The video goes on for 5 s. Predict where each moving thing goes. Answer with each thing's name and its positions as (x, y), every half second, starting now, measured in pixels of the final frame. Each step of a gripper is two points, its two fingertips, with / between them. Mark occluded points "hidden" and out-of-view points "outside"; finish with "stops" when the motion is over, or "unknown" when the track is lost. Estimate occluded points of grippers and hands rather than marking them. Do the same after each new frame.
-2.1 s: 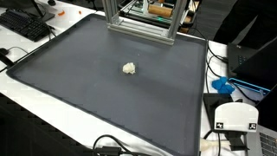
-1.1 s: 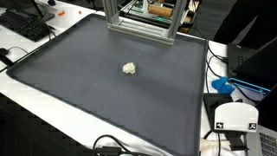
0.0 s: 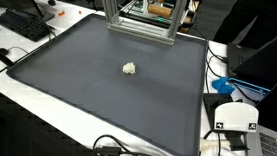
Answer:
wooden dough roller: (160, 9) (160, 8) (159, 5) (158, 3) (157, 4) (157, 10) (154, 24) (142, 39) (133, 51) (133, 54) (133, 59)
black robot gripper: outside outside outside outside outside outside outside outside (127, 23)/(142, 27) (126, 29)/(141, 33) (126, 33)/(141, 38)

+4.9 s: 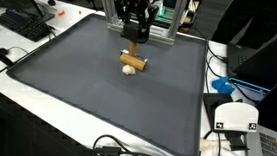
wooden dough roller: (133, 58) (128, 62) (124, 65) (127, 64) (131, 63) (136, 62) (139, 63) (135, 63) (135, 63) (134, 64) (134, 70)
black robot gripper: (126, 33)/(142, 38) (123, 36)/(137, 41) (121, 39)/(133, 45) (125, 38)/(135, 44) (129, 37)/(137, 43) (135, 37)/(142, 44) (138, 39)/(145, 46) (134, 40)/(142, 47) (131, 40)/(144, 46) (129, 41)/(144, 46) (129, 46)/(145, 50)

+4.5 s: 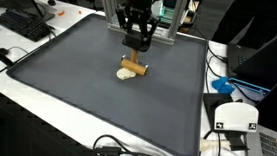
wooden dough roller: (134, 64) (134, 69) (134, 75) (134, 78) (133, 76) (132, 74) (133, 72) (136, 70) (134, 71) (127, 73) (122, 74)
black robot gripper: (129, 41)/(144, 46) (129, 46)/(145, 50) (129, 50)/(147, 54) (129, 53)/(148, 56) (128, 51)/(147, 55) (128, 50)/(145, 56) (130, 49)/(143, 56) (134, 47)/(145, 54) (132, 48)/(141, 55) (125, 48)/(131, 56) (122, 48)/(125, 56)

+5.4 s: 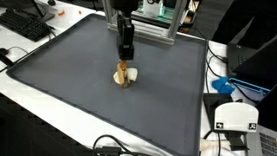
wooden dough roller: (122, 73) (124, 73) (127, 72) (130, 71) (132, 70) (126, 72) (121, 74) (119, 75) (124, 73) (130, 71) (133, 70)
black robot gripper: (124, 47)/(127, 55) (125, 47)/(130, 55) (127, 46)/(133, 54) (128, 46)/(136, 54) (129, 46)/(138, 54) (125, 47)/(133, 55) (121, 48)/(128, 56) (120, 49)/(126, 57) (124, 48)/(132, 56) (129, 47)/(137, 55) (132, 46)/(141, 54)

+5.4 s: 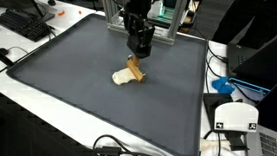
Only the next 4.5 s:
wooden dough roller: (135, 69) (131, 71) (126, 73) (121, 75) (119, 76) (119, 76) (121, 75) (125, 73) (128, 71) (129, 71)
black robot gripper: (134, 46)/(143, 53) (129, 47)/(138, 54) (125, 49)/(135, 56) (121, 50)/(131, 59) (120, 51)/(130, 59) (121, 51)/(131, 59) (122, 50)/(133, 58) (124, 49)/(136, 57) (128, 48)/(140, 55) (128, 48)/(140, 55)

